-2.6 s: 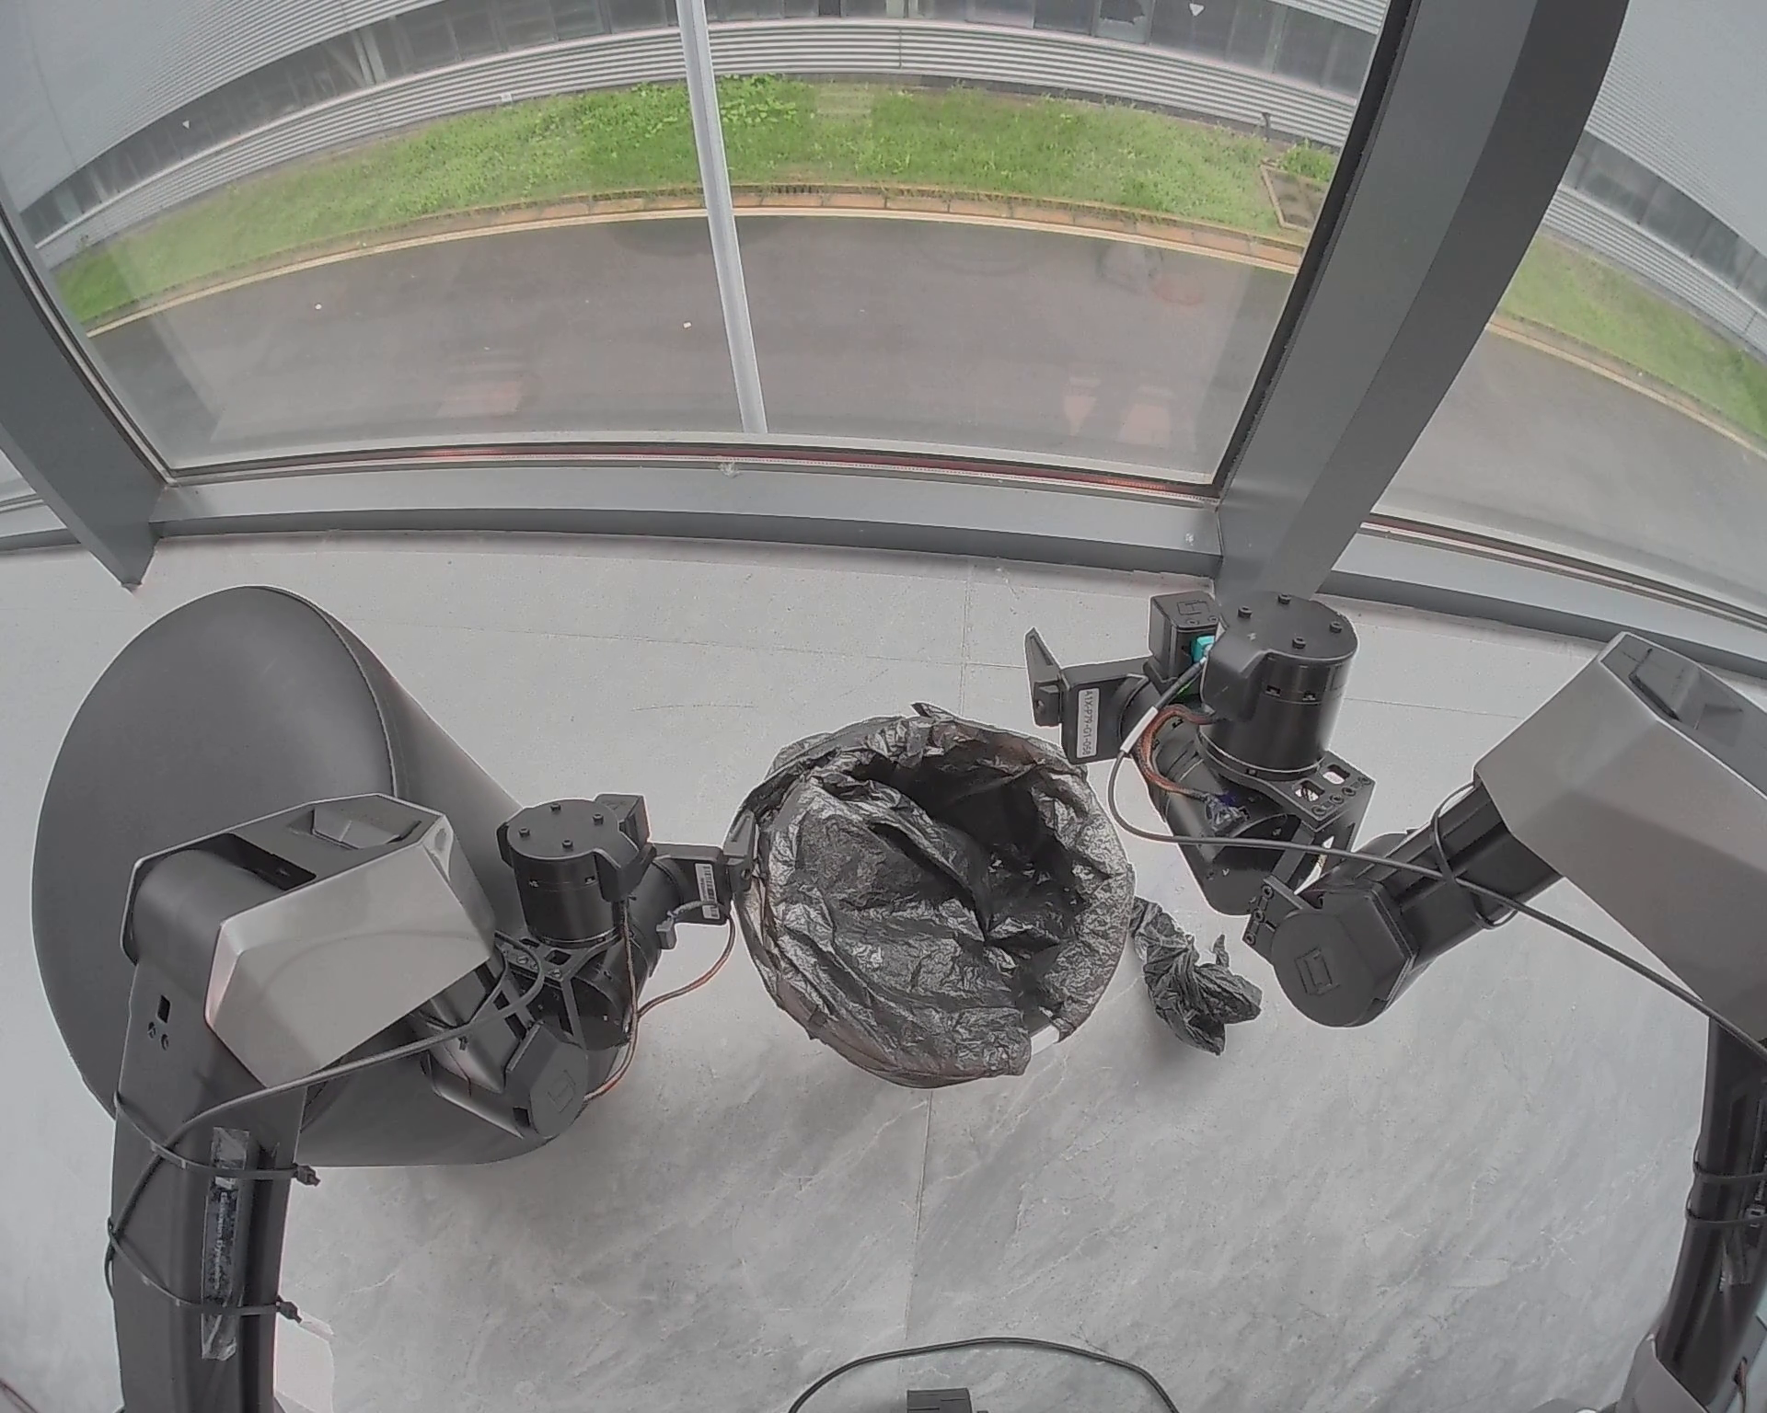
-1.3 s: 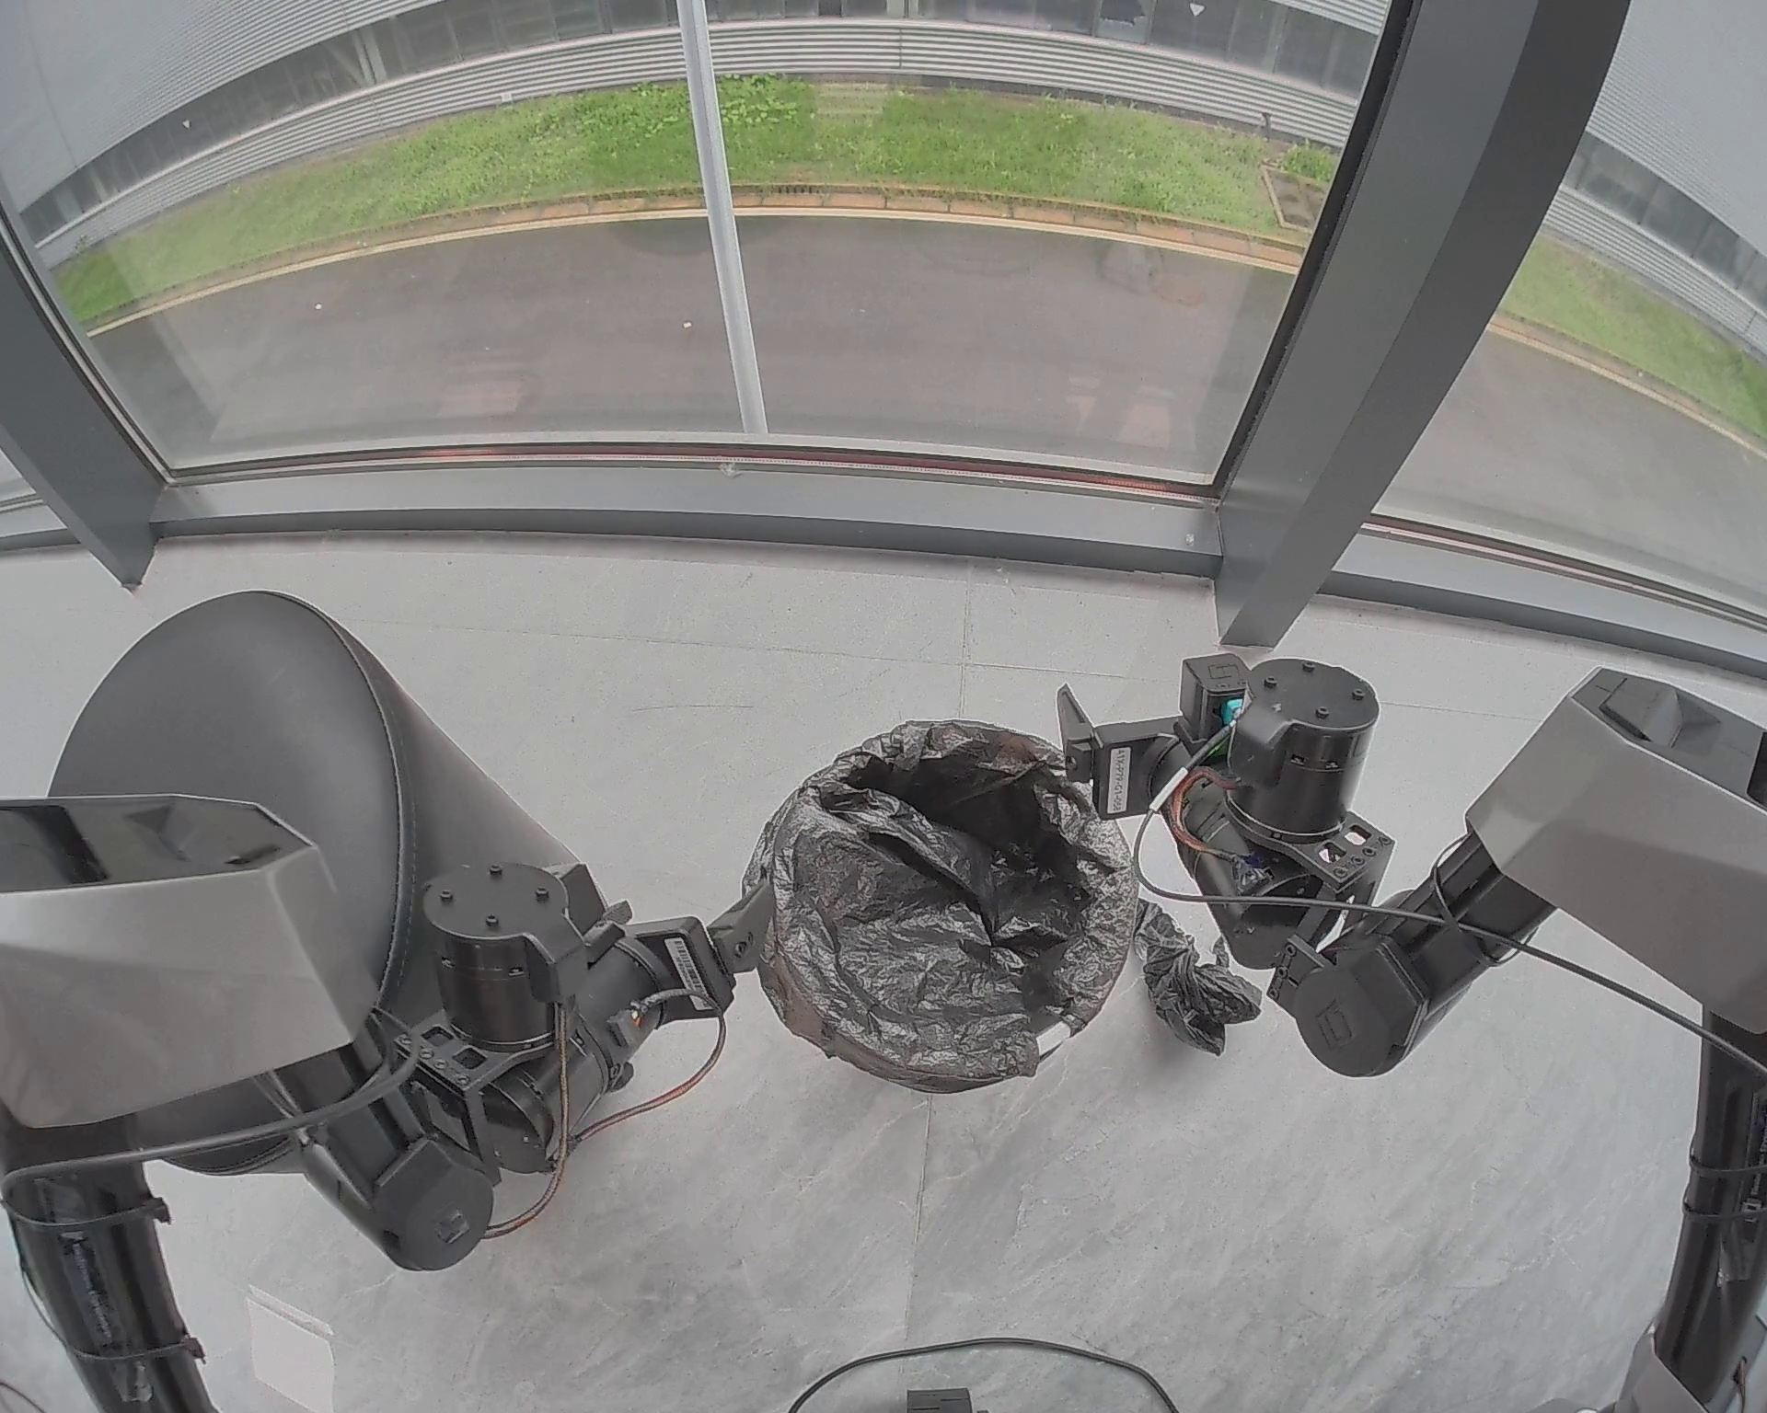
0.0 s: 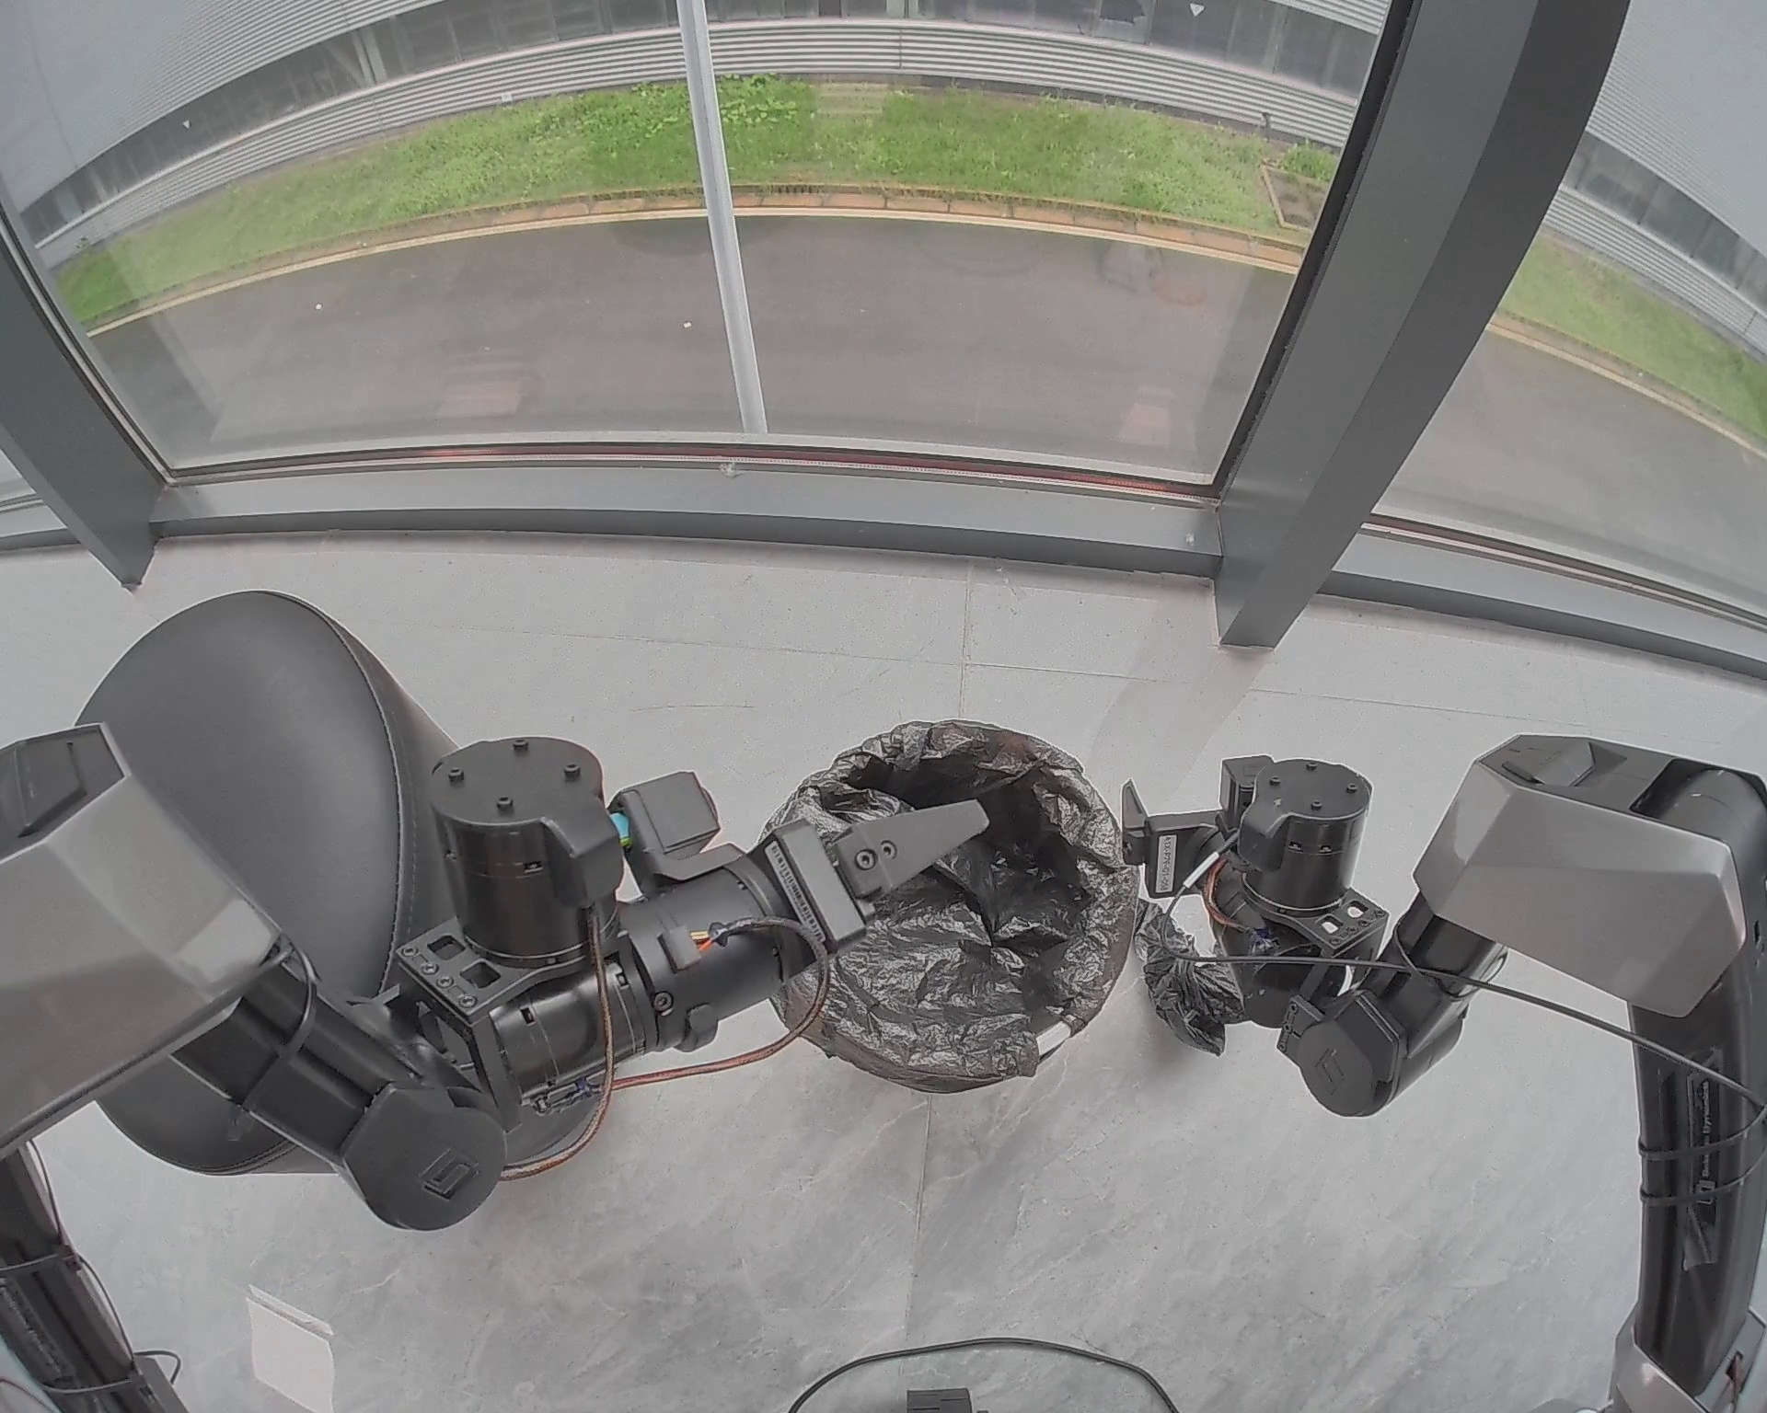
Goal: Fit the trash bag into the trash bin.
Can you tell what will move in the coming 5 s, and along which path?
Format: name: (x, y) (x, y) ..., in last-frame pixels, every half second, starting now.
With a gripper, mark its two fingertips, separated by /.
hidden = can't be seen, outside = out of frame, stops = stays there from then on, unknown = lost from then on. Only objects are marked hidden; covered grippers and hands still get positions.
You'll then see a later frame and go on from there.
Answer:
round trash bin: (947, 908) (947, 908) (947, 908) (949, 921) (951, 947) (953, 980) (950, 1010) stops
black bin liner: (947, 905) (947, 905) (947, 905) (949, 918) (951, 944) (953, 977) (950, 1007) stops
small crumpled black bag: (1196, 980) (1196, 980) (1196, 980) (1197, 991) (1200, 1016) (1204, 1046) (1204, 1065) stops
robot's left gripper: (876, 893)/(979, 826) (910, 897)/(1047, 874) (860, 878)/(1004, 851) (840, 859)/(985, 829) (839, 863)/(985, 832) (841, 867)/(986, 838) (854, 943)/(1006, 945) (937, 975)/(1080, 984) (914, 952)/(1049, 979) (901, 987)/(1030, 1029) (903, 1019)/(1027, 1063)

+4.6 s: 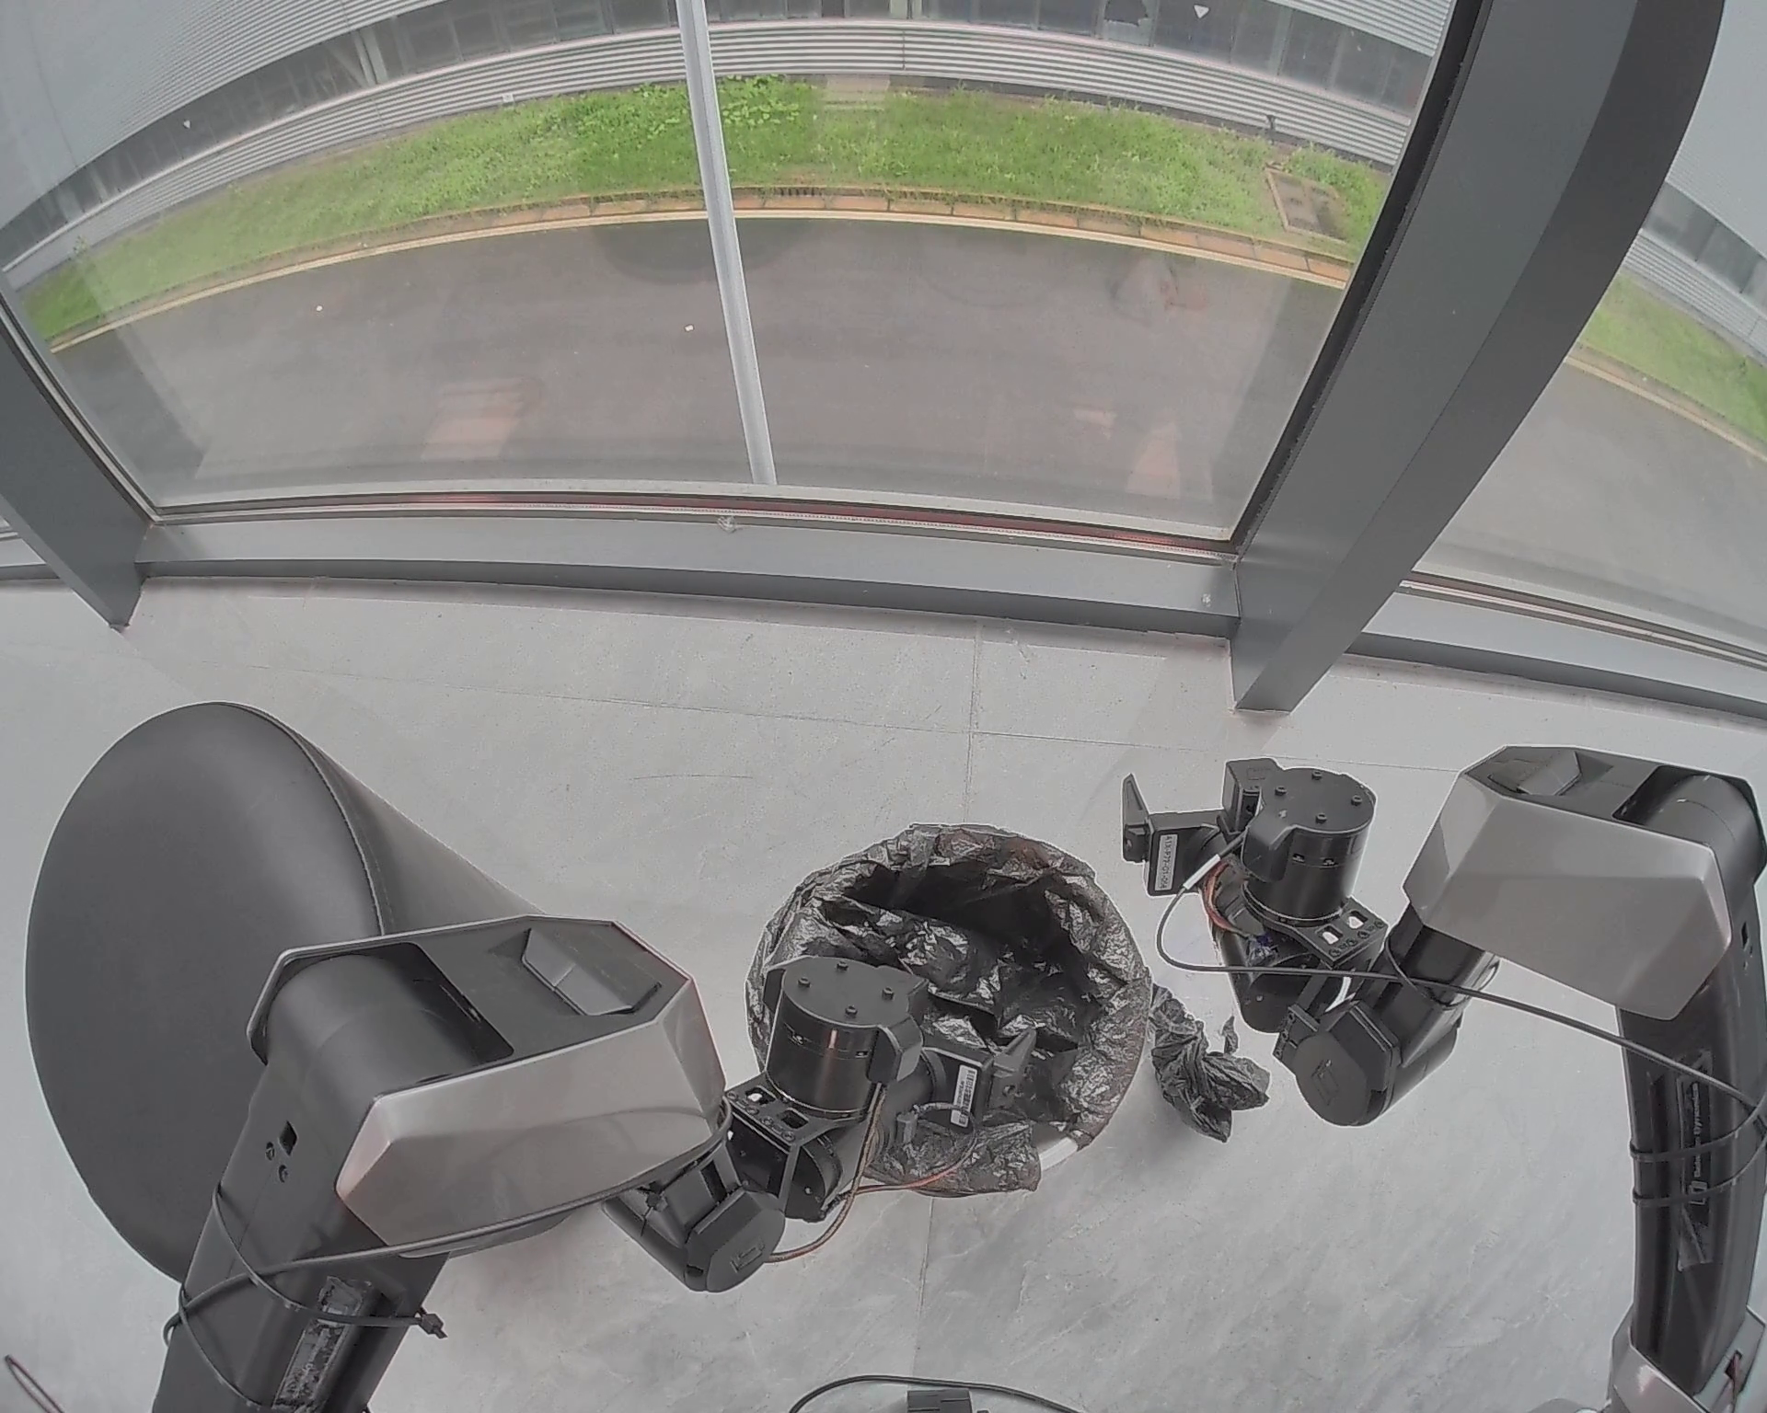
robot's left gripper: (899, 995)/(1027, 1037) (900, 1024)/(1024, 1068) (899, 1017)/(1025, 1058) (923, 908)/(1086, 941) (636, 785)/(777, 778) (587, 782)/(717, 769) (595, 803)/(724, 791) (600, 817)/(728, 806) stops
robot's right gripper: (1136, 784)/(1266, 774) (1135, 786)/(1266, 777) (1134, 788)/(1264, 778) (1136, 796)/(1266, 786) (1226, 886)/(1344, 868) (1206, 891)/(1320, 870) (1154, 865)/(1263, 844) (1134, 893)/(1241, 873) (1140, 941)/(1246, 919) (1139, 958)/(1244, 936) (1135, 961)/(1239, 939)

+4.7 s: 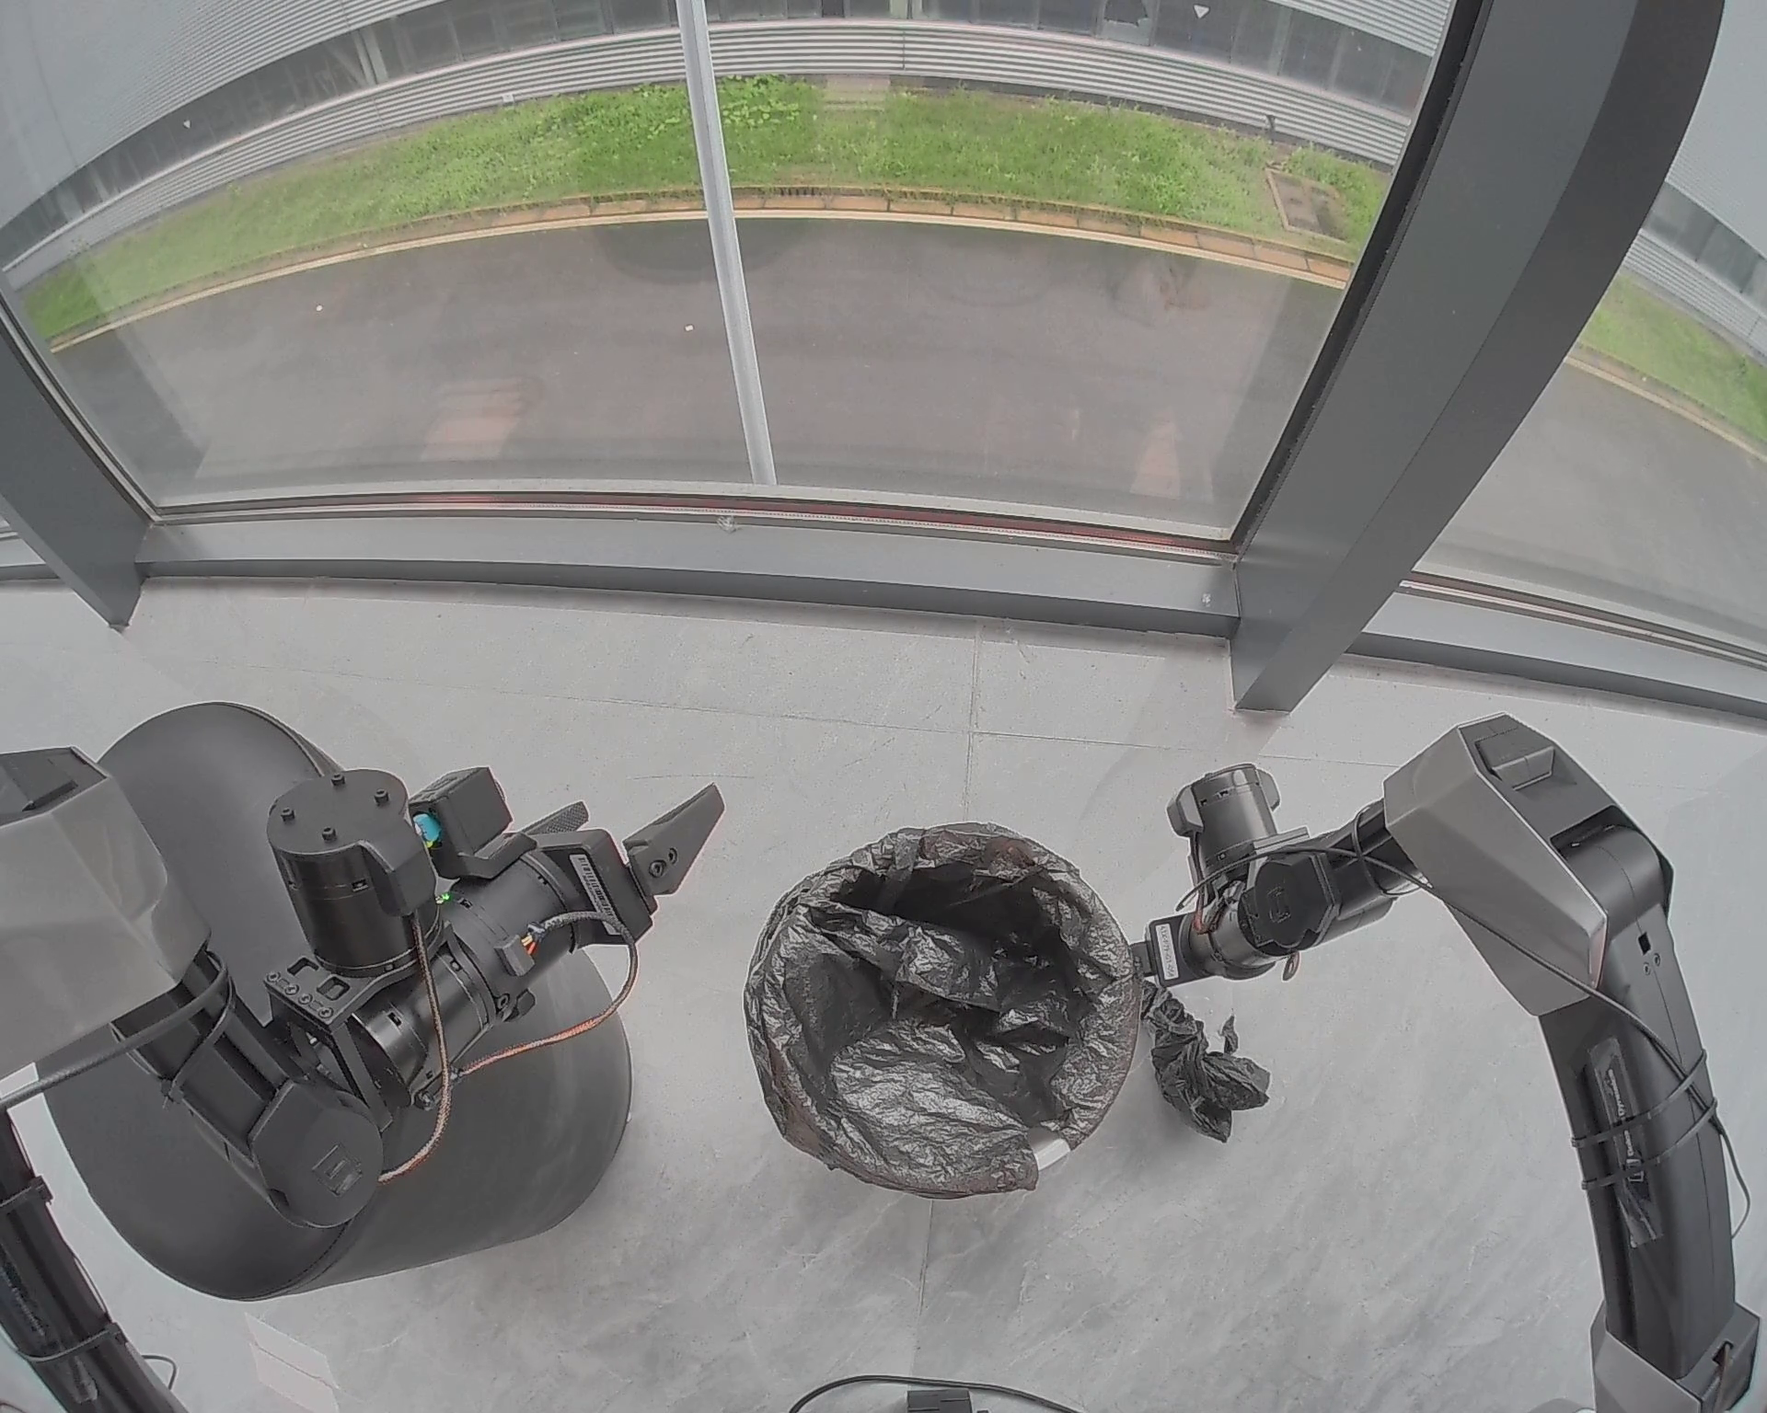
robot's right gripper: (1138, 966)/(1242, 944) (1131, 959)/(1234, 938) (1131, 960)/(1233, 941) (1188, 959)/(1193, 958) (1192, 945)/(1197, 944) (1203, 910)/(1208, 910) (1143, 896)/(1247, 890) (1134, 919)/(1239, 912) (1130, 944)/(1232, 936) (1128, 961)/(1230, 953) (1131, 972)/(1232, 964)

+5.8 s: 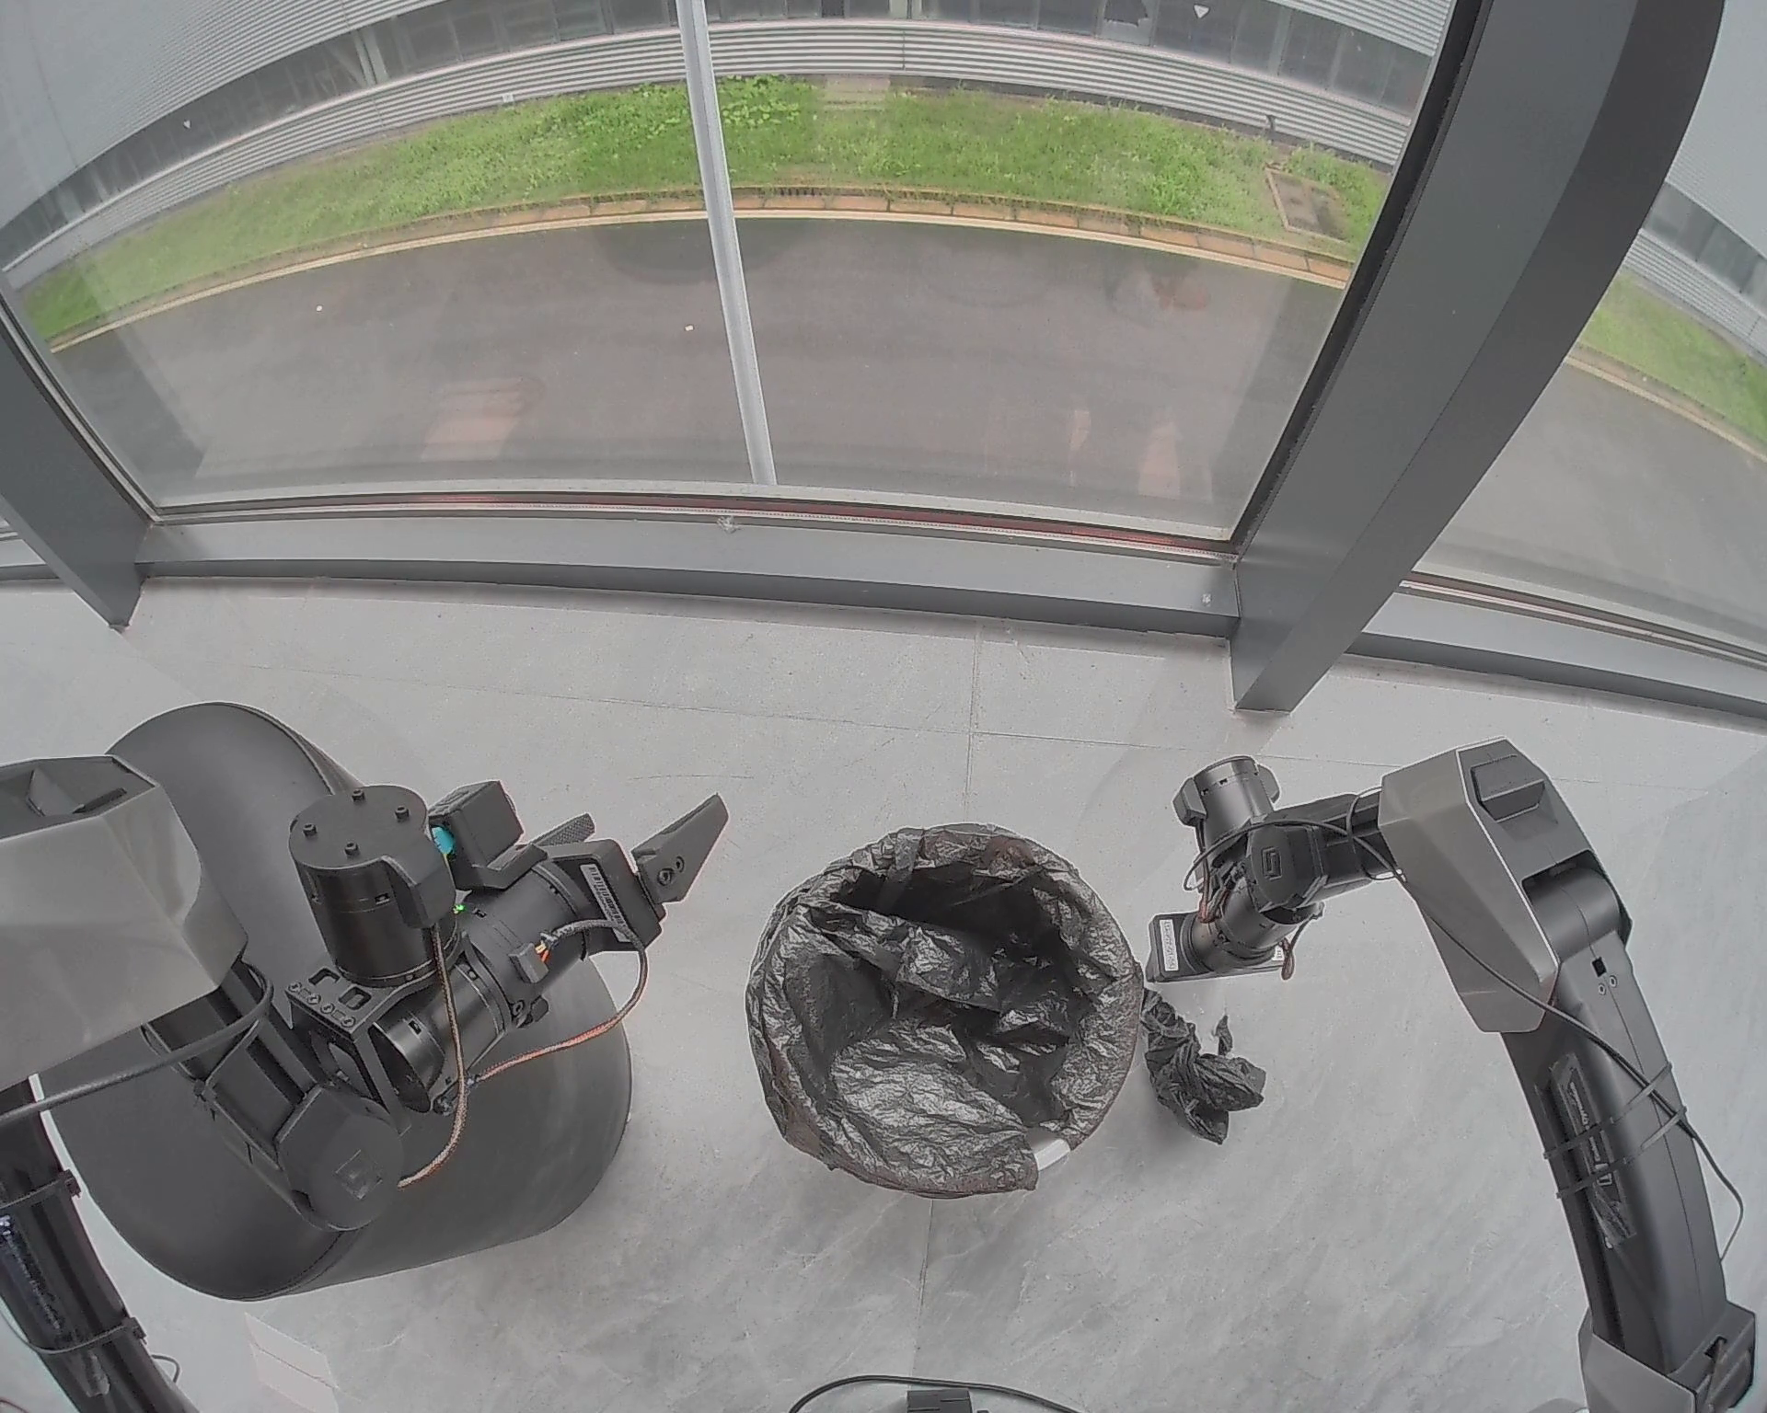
small crumpled black bag: (1198, 1068) (1215, 1000) (1232, 932) (1180, 893) (1023, 898) (889, 941) (911, 1066) (933, 1080) (931, 1069) (934, 1056) (940, 1039)
robot's right gripper: (1153, 976)/(1215, 971) (1182, 973)/(1188, 972) (1207, 897)/(1213, 896) (1235, 726)/(1243, 725) (1026, 627)/(1036, 627) (884, 800)/(894, 798) (909, 931)/(919, 929) (926, 970)/(947, 965) (848, 982)/(1002, 947) (809, 1034)/(951, 997) (869, 1012)/(998, 981)

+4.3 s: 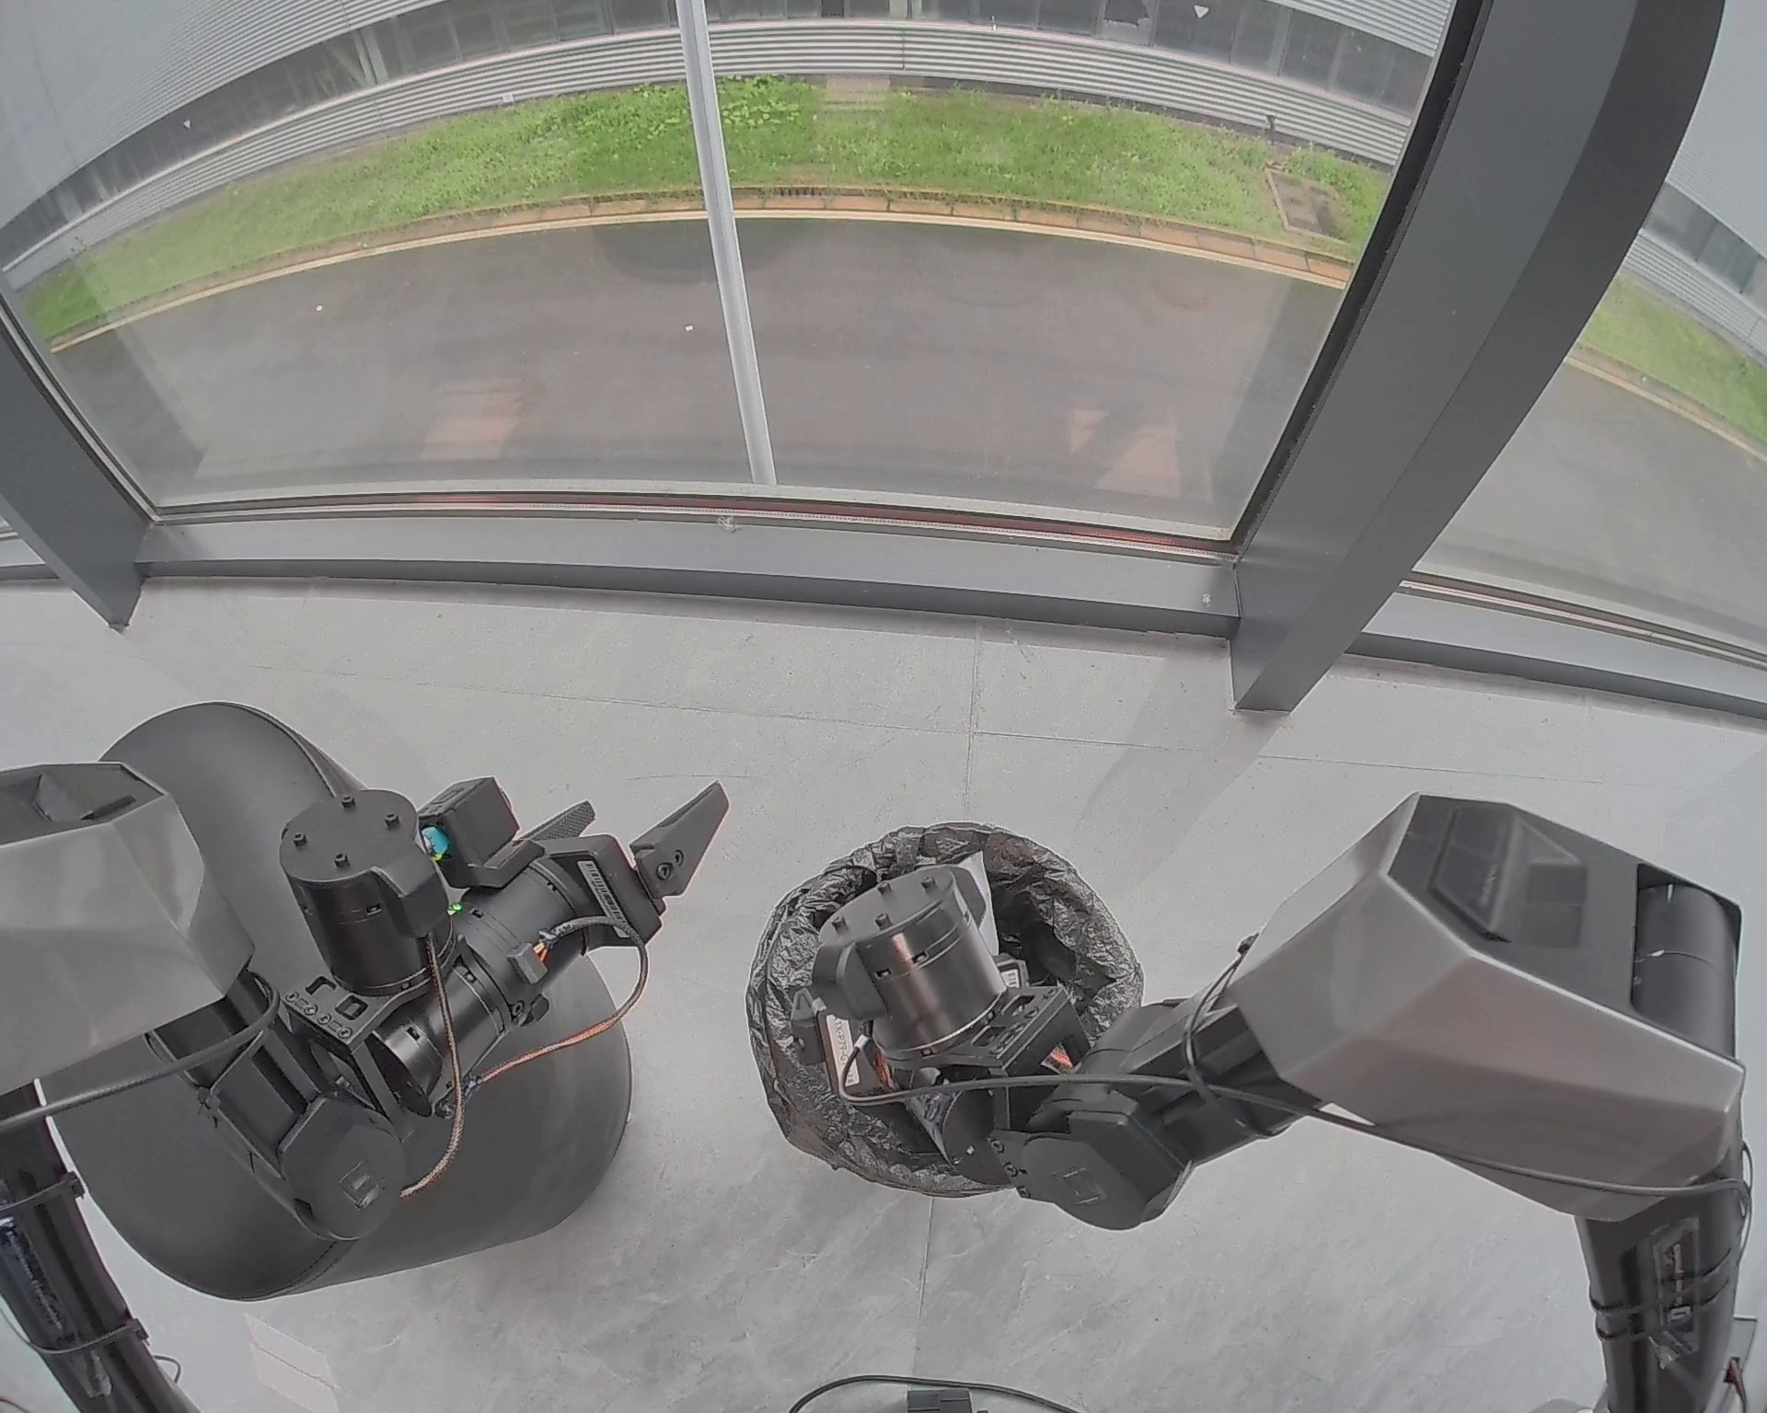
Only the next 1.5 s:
small crumpled black bag: (931, 1063) (939, 1046) (941, 1029) (941, 1025)
robot's right gripper: (812, 994)/(962, 960) (854, 1020)/(985, 987) (876, 1002)/(1003, 971) (888, 970)/(1023, 937)

